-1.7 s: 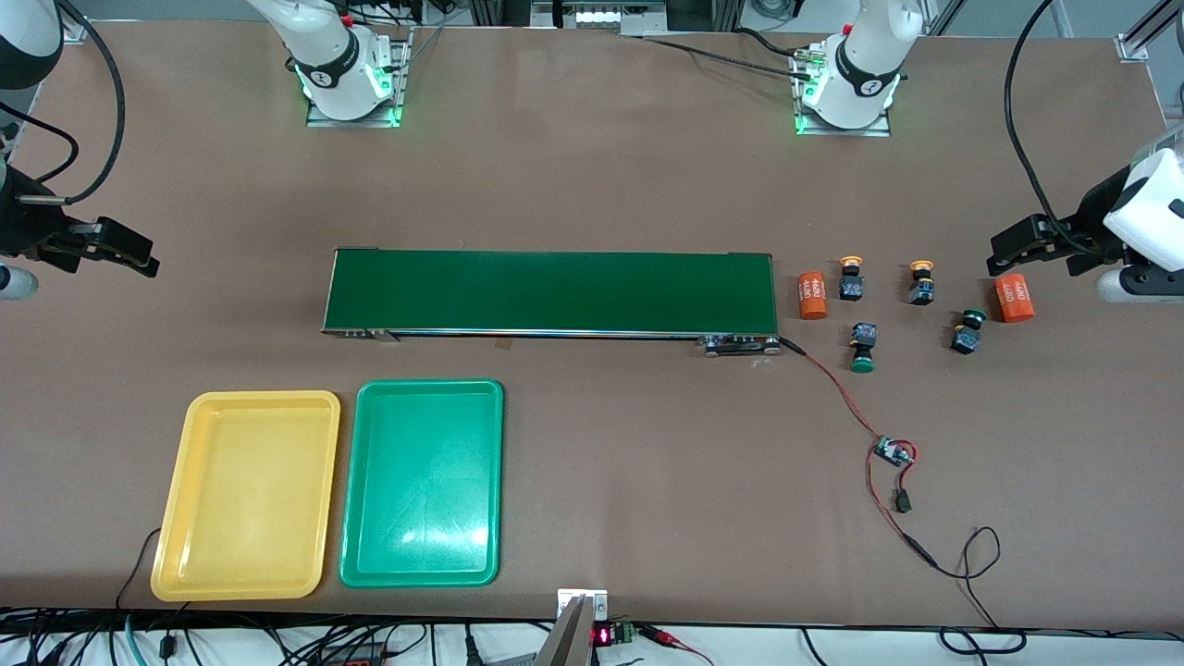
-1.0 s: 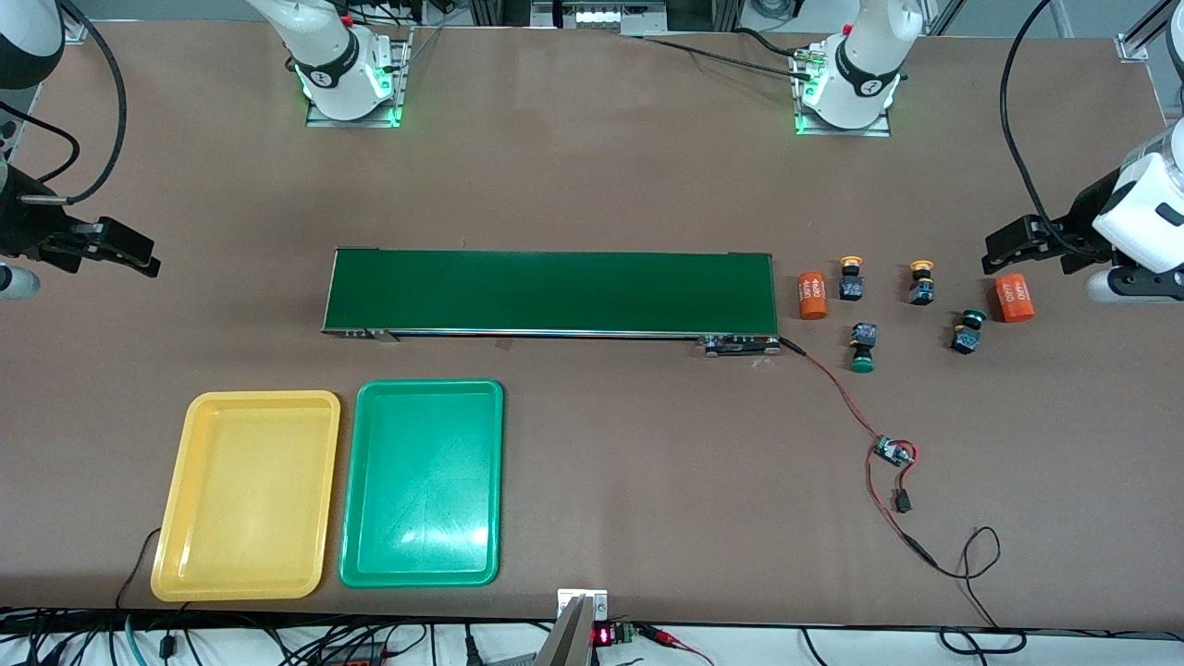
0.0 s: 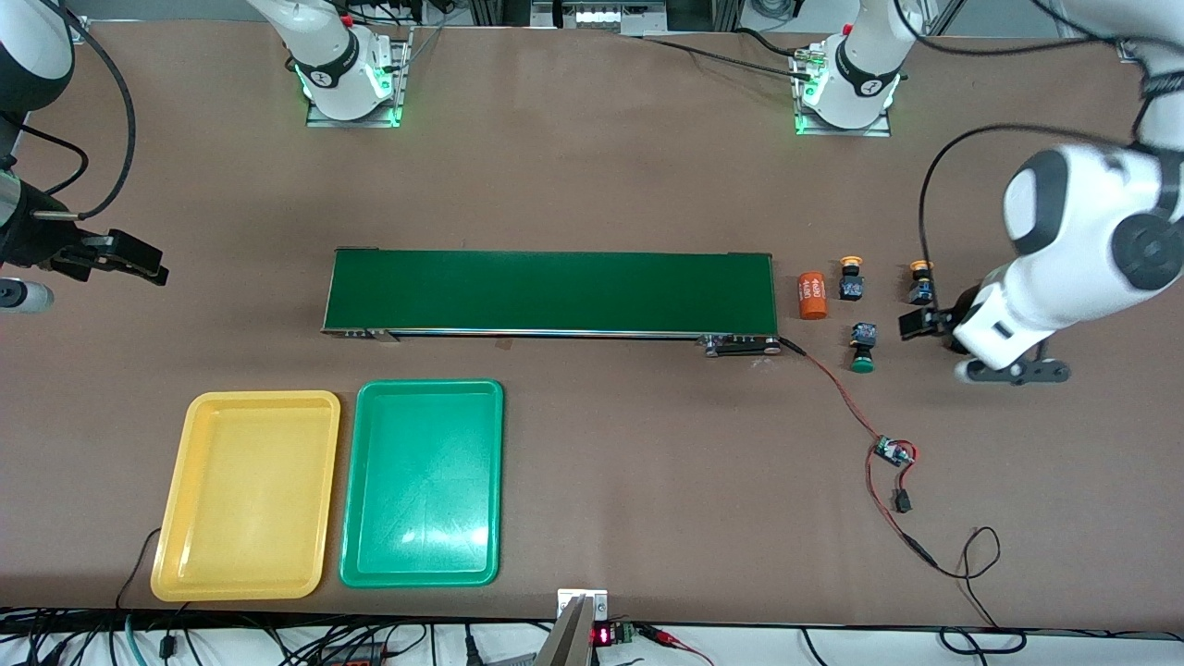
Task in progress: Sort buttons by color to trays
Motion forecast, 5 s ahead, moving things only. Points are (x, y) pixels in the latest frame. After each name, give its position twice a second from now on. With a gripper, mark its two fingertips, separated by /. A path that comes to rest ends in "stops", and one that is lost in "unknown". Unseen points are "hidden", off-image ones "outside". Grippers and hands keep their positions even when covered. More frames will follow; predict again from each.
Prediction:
green push button: (862, 346) (862, 346) (862, 346) (862, 346) (862, 346) hidden hidden hidden hidden hidden (703, 285)
robot's left gripper: (905, 334)/(962, 334) (871, 344)/(923, 349) (847, 338)/(895, 347) (838, 331)/(884, 341) (843, 329)/(872, 335) (842, 337)/(863, 343) (760, 273)/(783, 278) (724, 255)/(745, 258) (709, 267)/(729, 268) (706, 277)/(746, 278) (887, 318)/(941, 312)
robot's right gripper: (90, 275)/(161, 279) (89, 275)/(161, 279) (89, 275)/(161, 279) (88, 275)/(160, 279) (88, 275)/(160, 279) (88, 275)/(159, 279) (95, 273)/(165, 277) (107, 261)/(176, 265) (139, 232)/(203, 236) (167, 207)/(228, 211) (169, 207)/(230, 212)

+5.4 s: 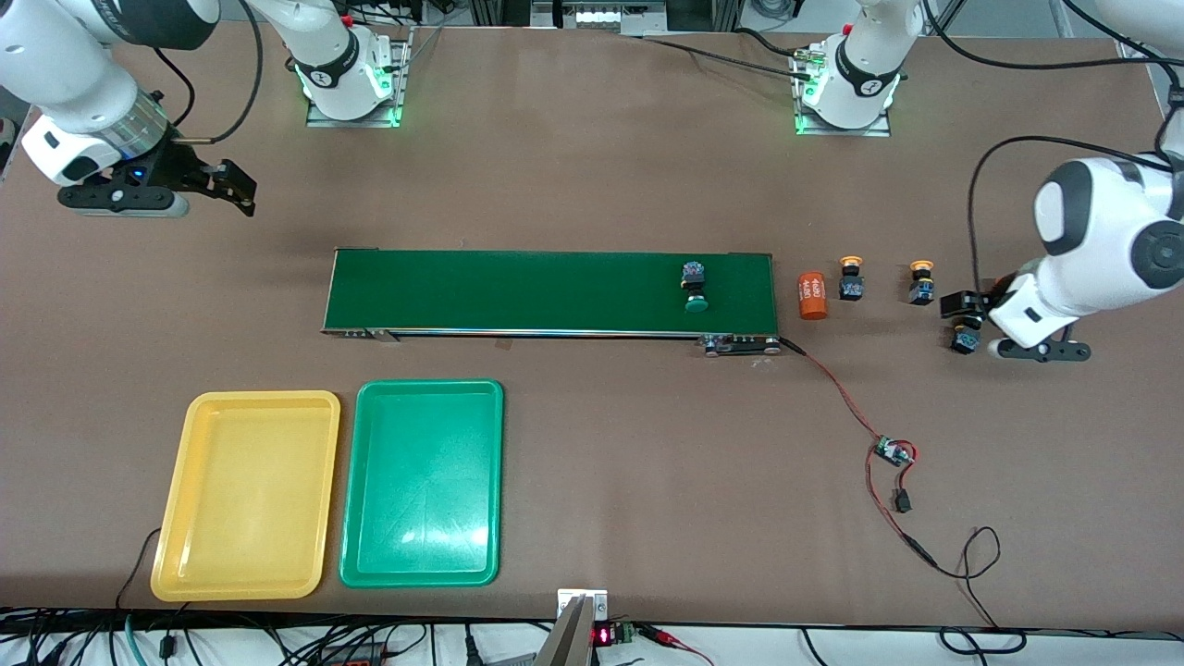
green push button: (694, 285) (682, 285) (671, 285) (660, 285) (649, 285) (638, 285) (627, 285) (615, 285) (604, 285) (593, 285) (582, 285)
green push button: (968, 331) (968, 331) (968, 331) (970, 332) (973, 333) hidden hidden hidden hidden (706, 290) (697, 290)
robot's left gripper: (946, 313)/(999, 316) (952, 316)/(997, 334) (946, 326)/(987, 350) (941, 328)/(976, 352) (959, 338)/(975, 352) (920, 330)/(940, 345) (776, 301)/(800, 309) (723, 285)/(746, 285) (705, 301)/(727, 301) (698, 304)/(741, 305) (793, 314)/(843, 307)
robot's right gripper: (187, 211)/(249, 212) (261, 218)/(321, 219) (337, 235)/(394, 236) (348, 242)/(405, 242) (350, 243)/(406, 243) (350, 244)/(406, 244) (349, 245)/(405, 245) (351, 250)/(408, 250) (366, 262)/(420, 263) (395, 261)/(448, 259) (417, 264)/(469, 260)

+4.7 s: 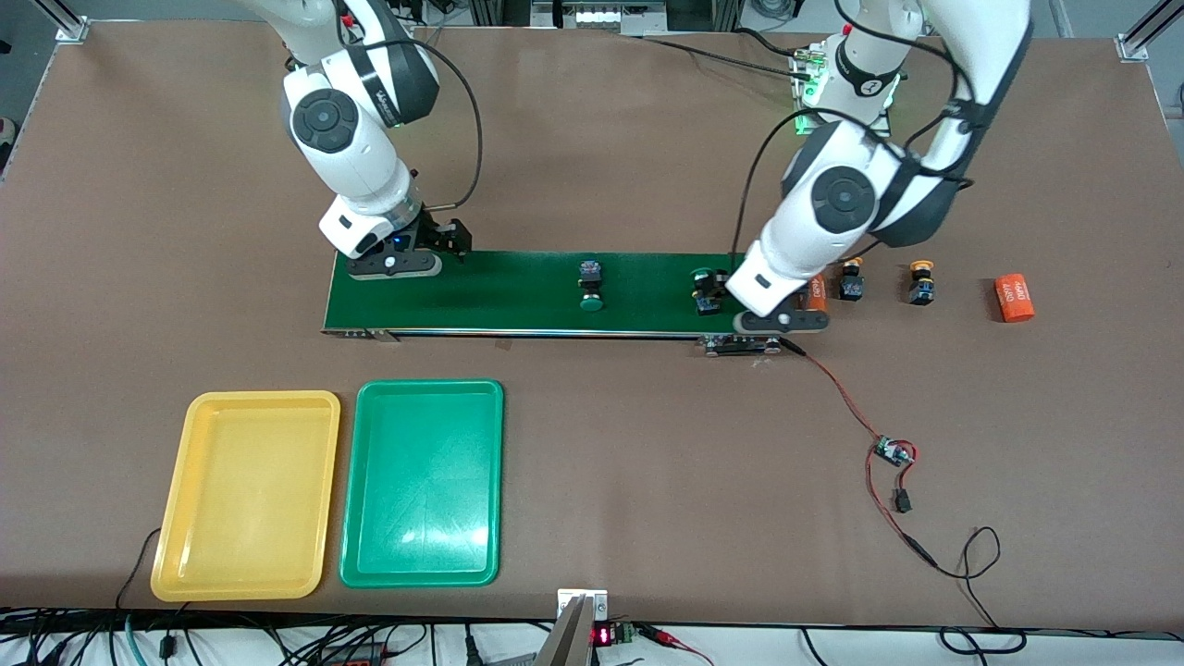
green push button: (590, 285) (578, 285) (568, 285) (557, 285) (546, 285) (535, 285) (524, 285) (513, 285) (507, 284) (504, 283) (497, 283)
green push button: (705, 290) (693, 290) (681, 290) (670, 290) (659, 290) (648, 290) (638, 290) (628, 290) (616, 290) (605, 290) (594, 290)
robot's left gripper: (715, 299)/(766, 298) (833, 316)/(883, 312) (848, 292)/(894, 293) (842, 295)/(888, 299) (840, 290)/(885, 295) (838, 286)/(881, 290) (839, 282)/(874, 286) (852, 290)/(872, 292) (806, 302)/(829, 309) (722, 279)/(743, 287) (705, 289)/(728, 297)
robot's right gripper: (405, 263)/(458, 260) (420, 263)/(472, 260) (436, 265)/(487, 264) (442, 264)/(494, 263) (446, 263)/(497, 262) (444, 264)/(495, 264) (436, 272)/(487, 273) (437, 276)/(489, 277) (455, 289)/(507, 288) (464, 291)/(513, 290) (477, 295)/(495, 295)

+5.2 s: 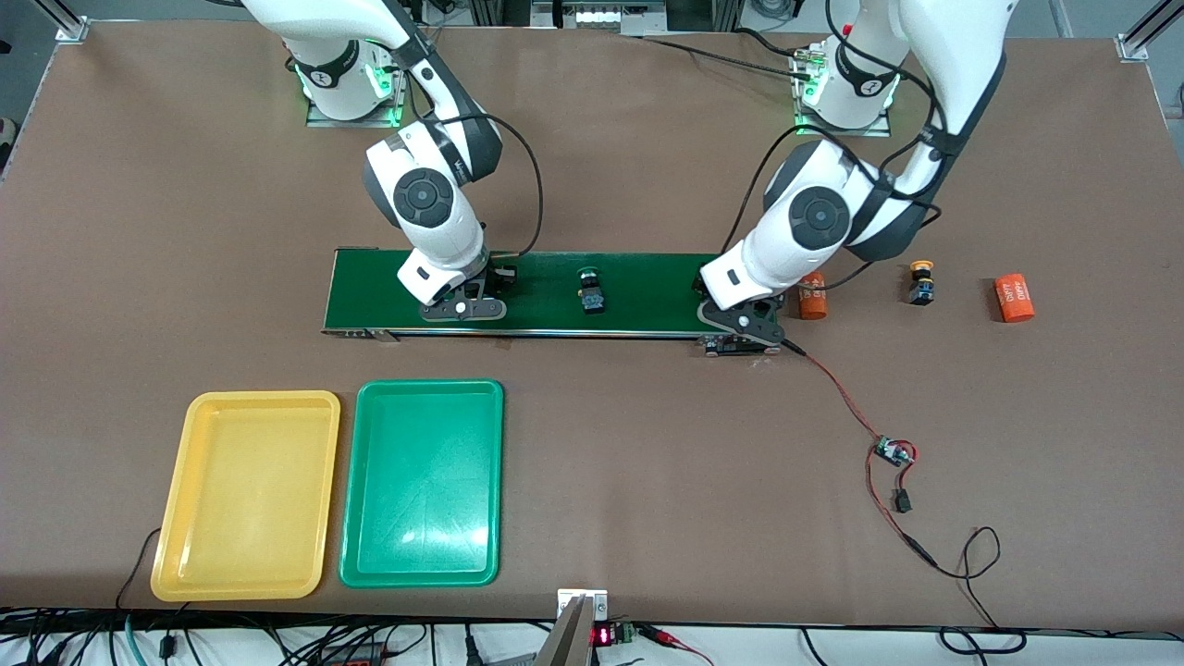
green push button: (494, 283) (447, 312) (417, 373) (387, 433) (388, 446) (392, 456) stops
green push button: (590, 290) (578, 290) (567, 289) (556, 289) (544, 289) (531, 289) (519, 289) (507, 289) (497, 289) (485, 289) (480, 289)
yellow push button: hidden (700, 292) (689, 292) (678, 292) (666, 291) (654, 290) (642, 290) (630, 290) (619, 290) (607, 290) (595, 290)
yellow push button: (921, 281) (921, 281) (921, 281) (921, 281) (921, 281) (921, 281) (924, 289) (899, 302) hidden hidden hidden
robot's left gripper: (704, 297)/(738, 309) (784, 307)/(838, 315) (921, 316)/(969, 317) (910, 292)/(954, 295) (909, 288)/(952, 292) (901, 281)/(936, 284) (913, 288)/(928, 290) (873, 302)/(889, 306) (756, 285)/(774, 288) (715, 280)/(732, 281) (703, 285)/(723, 287)
robot's right gripper: (475, 295)/(493, 295) (435, 323)/(454, 323) (376, 402)/(396, 402) (373, 445)/(392, 444) (356, 449)/(400, 449) (356, 406)/(412, 403) (369, 326)/(424, 320) (438, 284)/(489, 283) (452, 272)/(501, 270) (451, 276)/(499, 273) (466, 280)/(487, 278)

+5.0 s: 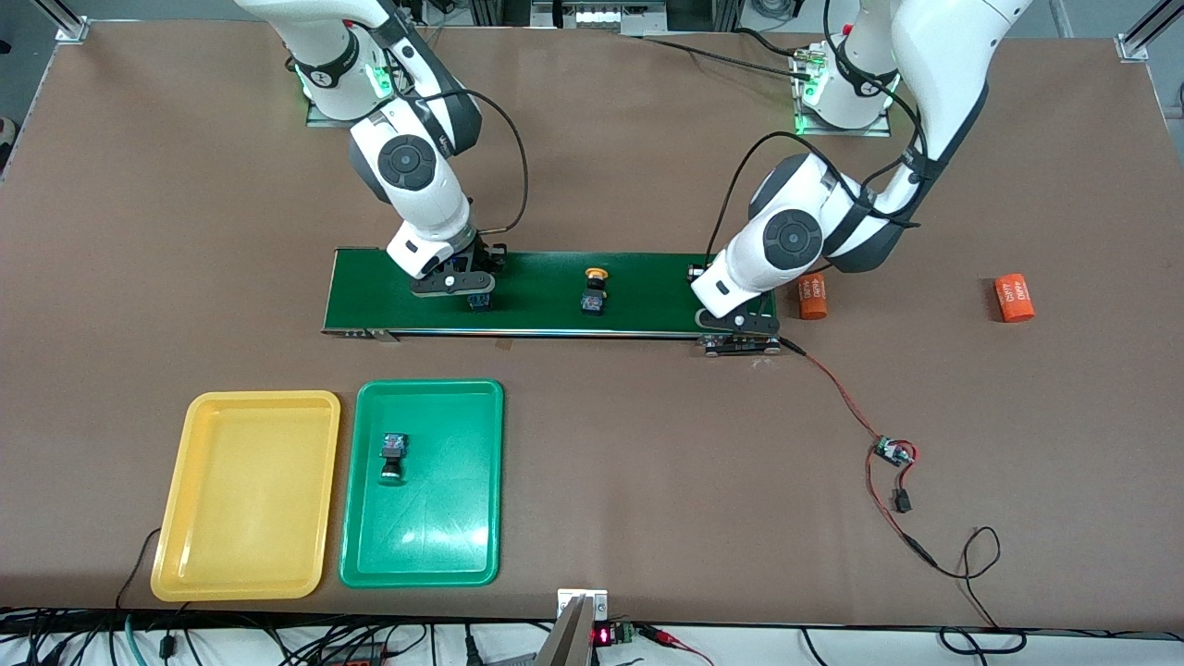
green push button: (479, 289) (456, 325) (414, 396) (420, 436) (425, 446) stops
yellow push button: (594, 290) (582, 290) (570, 290) (558, 290) (545, 289) (534, 289) (524, 289) (513, 289) (502, 289) (492, 288) (483, 286)
yellow push button: hidden (702, 285) (692, 285) (680, 285) (668, 285) (656, 285) (645, 285) (634, 284) (622, 283) (612, 283) (602, 283)
orange cylinder: (812, 294) (812, 294) (812, 294) (812, 294) (812, 294) (812, 294) (818, 303) (803, 309) (745, 287) (717, 280) (710, 285)
robot's left gripper: (701, 284)/(724, 287) (721, 300)/(773, 304) (799, 300)/(849, 304) (797, 298)/(844, 302) (792, 299)/(837, 303) (792, 294)/(826, 296) (798, 297)/(820, 299) (800, 307)/(824, 318) (736, 274)/(749, 296) (719, 268)/(721, 291) (718, 268)/(719, 294)
robot's right gripper: (466, 280)/(487, 279) (443, 317)/(466, 316) (405, 382)/(428, 382) (409, 421)/(431, 422) (405, 436)/(429, 437) (397, 431)/(441, 432) (389, 369)/(436, 371) (408, 307)/(453, 312) (442, 294)/(485, 298) stops

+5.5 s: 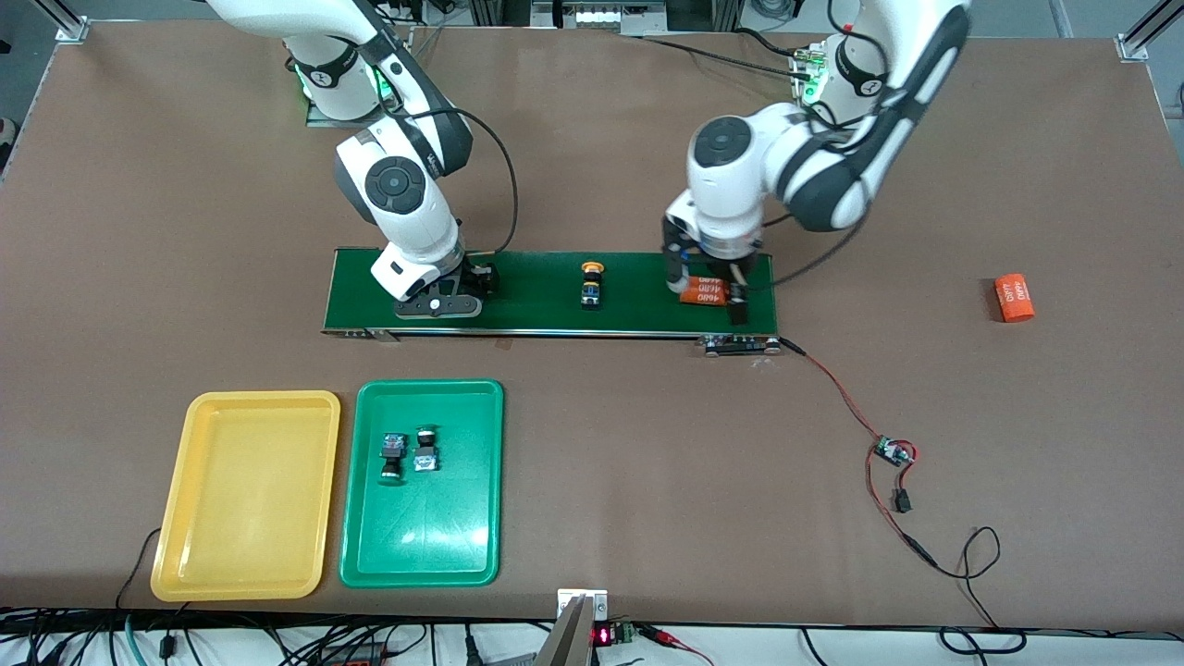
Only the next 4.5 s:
yellow push button: (474, 285) (444, 306) (415, 326) (368, 356) (293, 400) (241, 434) (256, 437) stops
yellow push button: (592, 283) (581, 283) (571, 283) (560, 283) (549, 283) (537, 283) (526, 283) (515, 283) (503, 283) (496, 283)
orange cylinder: (703, 290) (693, 288) (683, 285) (673, 284) (661, 288) (650, 290) (639, 289) (628, 289) (616, 289) (609, 289)
orange cylinder: (1014, 296) (1014, 296) (1014, 296) (1014, 296) (1014, 296) (1012, 297) (1006, 300) (994, 315) (917, 339) (803, 333)
robot's left gripper: (733, 280)/(741, 324) (876, 322)/(912, 364) (963, 318)/(1013, 343) (1012, 306)/(1061, 316) (1006, 285)/(1049, 287) (985, 295)/(1028, 295) (980, 296)/(1009, 297) (984, 304)/(1007, 312) (917, 337)/(939, 357) (783, 312)/(794, 337)
robot's right gripper: (439, 298)/(483, 297) (450, 304)/(474, 303) (441, 324)/(463, 323) (337, 390)/(362, 389) (247, 431)/(270, 428) (227, 443)/(253, 440) (211, 443)/(255, 438) (241, 403)/(286, 398) (285, 350)/(330, 348) (346, 314)/(394, 317)

